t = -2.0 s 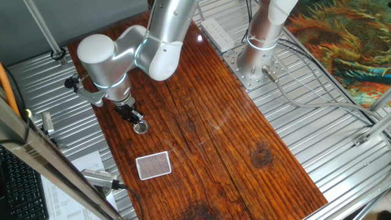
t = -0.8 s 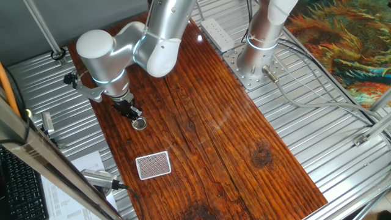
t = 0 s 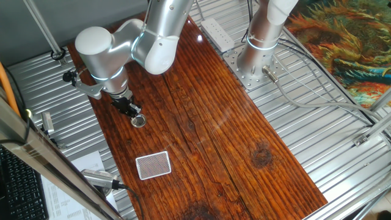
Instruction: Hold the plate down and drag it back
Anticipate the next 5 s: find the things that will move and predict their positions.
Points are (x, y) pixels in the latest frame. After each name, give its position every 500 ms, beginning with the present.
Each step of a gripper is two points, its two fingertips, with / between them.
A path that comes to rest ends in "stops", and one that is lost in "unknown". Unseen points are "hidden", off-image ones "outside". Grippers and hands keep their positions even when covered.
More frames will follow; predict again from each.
small round metal plate: (138, 120) (138, 119) (137, 117) (137, 116) (137, 114) (137, 114) (137, 114) (137, 114) (136, 113) (135, 111) (134, 109)
gripper: (132, 118)/(132, 117) (132, 116)/(131, 116) (132, 115)/(131, 114) (131, 113)/(131, 113) (131, 112)/(130, 111) (131, 112)/(130, 111) (131, 111)/(130, 111) (131, 111)/(130, 111) (130, 111)/(130, 110) (129, 108)/(129, 108) (128, 107)/(128, 107)

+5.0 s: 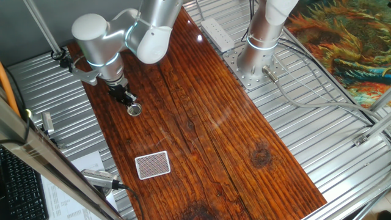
small round metal plate: (134, 109) (134, 107) (133, 105) (133, 103) (133, 102) (132, 100) (132, 100) (131, 99) (131, 99) stops
gripper: (128, 107)/(128, 106) (128, 105)/(127, 104) (127, 103)/(127, 103) (127, 101)/(126, 101) (126, 100)/(126, 100) (126, 97)/(126, 97) (126, 97)/(125, 97) (126, 97)/(125, 97) (126, 97)/(125, 97) (125, 95)/(124, 95) (124, 93)/(124, 93)

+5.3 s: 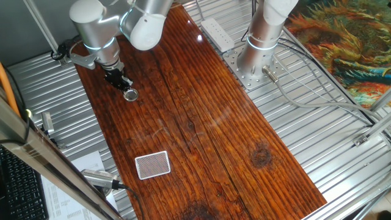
small round metal plate: (131, 95) (130, 94) (130, 92) (130, 90) (130, 89) (129, 87) (129, 86) stops
gripper: (125, 92)/(124, 92) (125, 91)/(124, 91) (124, 90)/(124, 89) (124, 88)/(123, 88) (124, 87)/(123, 86) (124, 85)/(123, 85) (124, 84)/(123, 84) stops

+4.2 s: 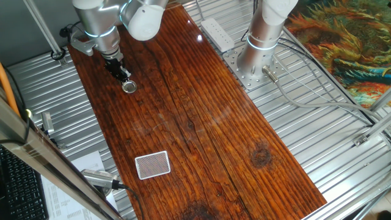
small round metal plate: (129, 87) (129, 85) (128, 83) (128, 81) (129, 81) (129, 81) (129, 81) (129, 81) (129, 80) (128, 78) (127, 76)
gripper: (124, 84)/(123, 83) (123, 84)/(123, 84) (123, 80)/(122, 80) (123, 79)/(122, 79) (124, 78)/(123, 78) (124, 78)/(124, 78) (124, 78)/(124, 78) (124, 78)/(124, 78) (124, 78)/(123, 78) (123, 76)/(123, 76) (122, 75)/(122, 75)

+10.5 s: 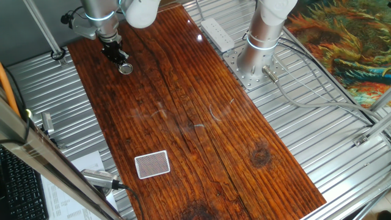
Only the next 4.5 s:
gripper: (120, 67)/(120, 67) (120, 66)/(120, 66) (120, 66)/(120, 65) (121, 65)/(120, 65) (120, 65)/(120, 65) (120, 65)/(120, 65) (122, 66)/(118, 64) (122, 65)/(118, 64) (120, 63)/(116, 61) (114, 62)/(111, 60)

